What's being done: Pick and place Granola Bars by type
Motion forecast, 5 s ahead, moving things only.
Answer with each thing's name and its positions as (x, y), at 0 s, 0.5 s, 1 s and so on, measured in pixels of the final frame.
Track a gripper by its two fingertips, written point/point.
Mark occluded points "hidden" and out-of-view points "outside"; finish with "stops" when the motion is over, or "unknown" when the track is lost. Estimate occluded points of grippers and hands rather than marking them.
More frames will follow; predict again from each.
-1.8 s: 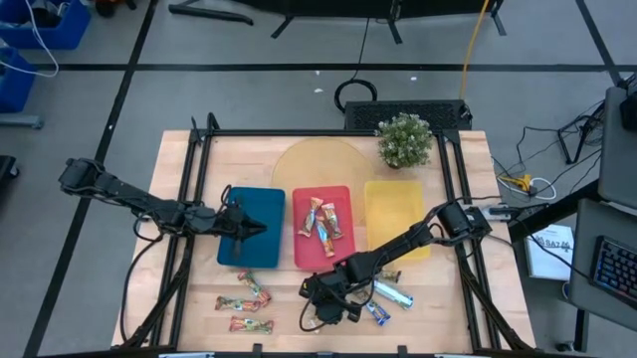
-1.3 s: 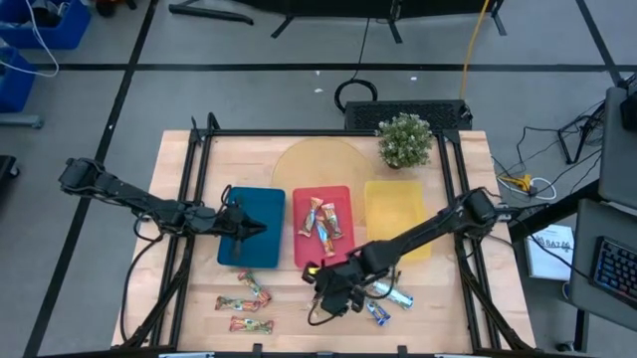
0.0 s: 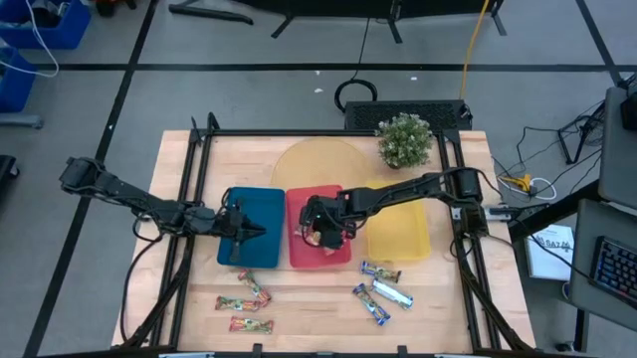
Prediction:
robot's left gripper: (267, 230)/(267, 234) (267, 232)/(267, 235) (267, 232)/(266, 235) (265, 239)/(264, 242) (265, 233)/(265, 236) (265, 228)/(265, 231) (265, 222)/(265, 225) (264, 223)/(264, 226) (263, 226)/(263, 229) (252, 247)/(252, 248) (232, 290)/(233, 293)
robot's right gripper: (317, 233)/(313, 231) (320, 231)/(312, 230) (321, 219)/(312, 214) (350, 217)/(349, 214) (377, 208)/(377, 208) (384, 214)/(384, 214) (387, 199)/(387, 199) (390, 204)/(390, 204) (396, 204)/(396, 204) stops

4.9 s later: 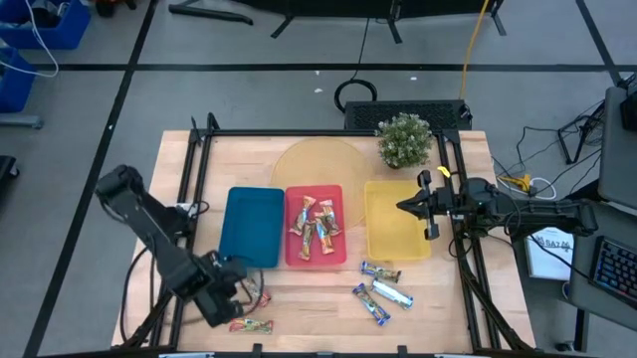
robot's left gripper: (234, 286)/(234, 288) (232, 291)/(235, 304) (250, 296)/(253, 315) (249, 296)/(251, 314) (247, 298)/(248, 314) (249, 297)/(249, 313) (249, 311)/(249, 315) (261, 260)/(259, 262) (254, 218)/(252, 220) (261, 209)/(262, 212) (246, 214)/(249, 215)
robot's right gripper: (396, 205)/(396, 204) (397, 203)/(397, 203) (396, 204)/(396, 204) (396, 205)/(396, 205) (396, 205)/(396, 205) (396, 205)/(396, 205) (390, 207)/(390, 207) (386, 208)/(386, 208) (385, 208)/(385, 208) (385, 208)/(385, 208) (394, 220)/(394, 220)

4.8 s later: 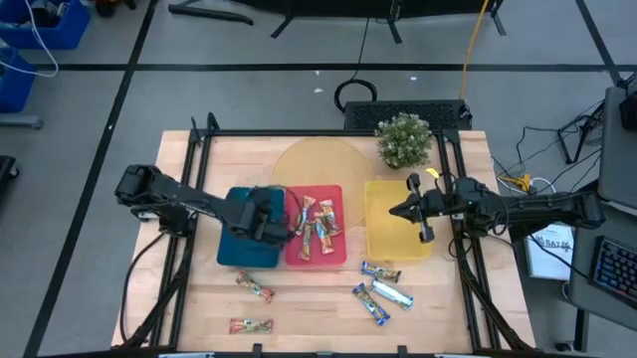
robot's left gripper: (258, 203)/(261, 205) (239, 217)/(242, 217) (242, 218)/(247, 219) (251, 211)/(261, 217) (294, 264)/(294, 277) (280, 293)/(278, 306) (268, 295)/(263, 308) (271, 286)/(263, 303) (269, 282)/(262, 299) (267, 290)/(263, 299) (282, 289)/(280, 296)
robot's right gripper: (388, 211)/(388, 211) (395, 222)/(395, 222) stops

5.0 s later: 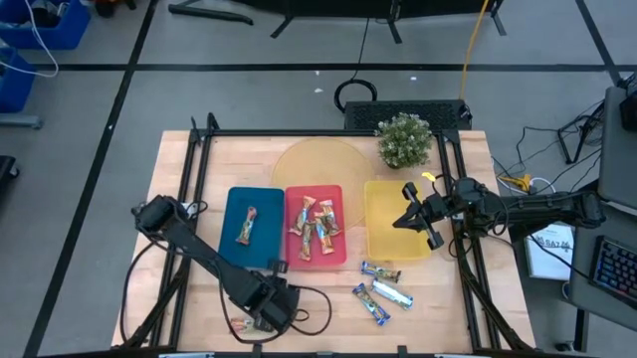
green and red granola bar: hidden hidden (238, 222) hidden hidden (250, 226) (253, 230) stops
robot's left gripper: (282, 289)/(280, 296) (265, 215)/(270, 221) (241, 207)/(246, 208) (248, 211)/(253, 212) (248, 214)/(253, 216) (250, 211)/(255, 213) (244, 211)/(259, 216) (273, 217)/(279, 230) (269, 281)/(270, 296) (243, 318)/(243, 334) (246, 319)/(246, 335)

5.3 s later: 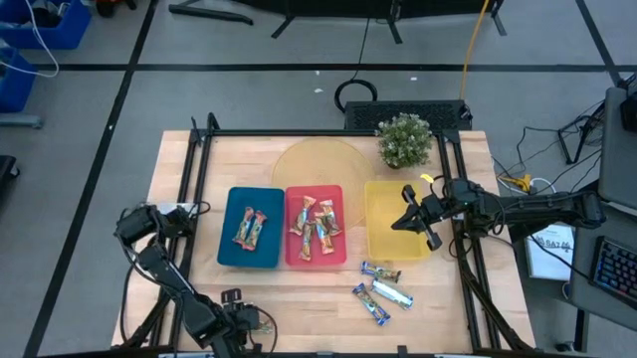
green and red granola bar: (251, 325) (253, 320) (254, 292) (249, 225) (255, 225) (258, 228) stops
robot's left gripper: (244, 318)/(244, 334) (247, 317)/(247, 326) (262, 287)/(262, 295) (238, 225)/(244, 228) (242, 229)/(248, 230) (245, 230)/(252, 233) (243, 232)/(257, 237) (265, 212)/(274, 222) (281, 221)/(281, 229) (262, 253)/(262, 254) (264, 270)/(264, 270)

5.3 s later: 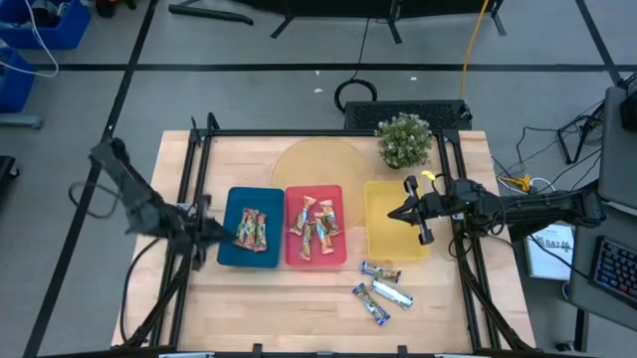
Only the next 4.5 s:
robot's left gripper: (239, 242)/(239, 242) (219, 208)/(219, 208) (244, 218)/(244, 219) (247, 218)/(247, 218) (247, 202)/(247, 204) stops
robot's right gripper: (387, 214)/(387, 214) (384, 213)/(384, 213) (382, 212)/(382, 212) (376, 210)/(376, 210) (376, 244)/(376, 244) (398, 291)/(398, 291) (402, 305)/(410, 291) (398, 303)/(406, 288) (403, 301)/(407, 294) (397, 313)/(399, 309)

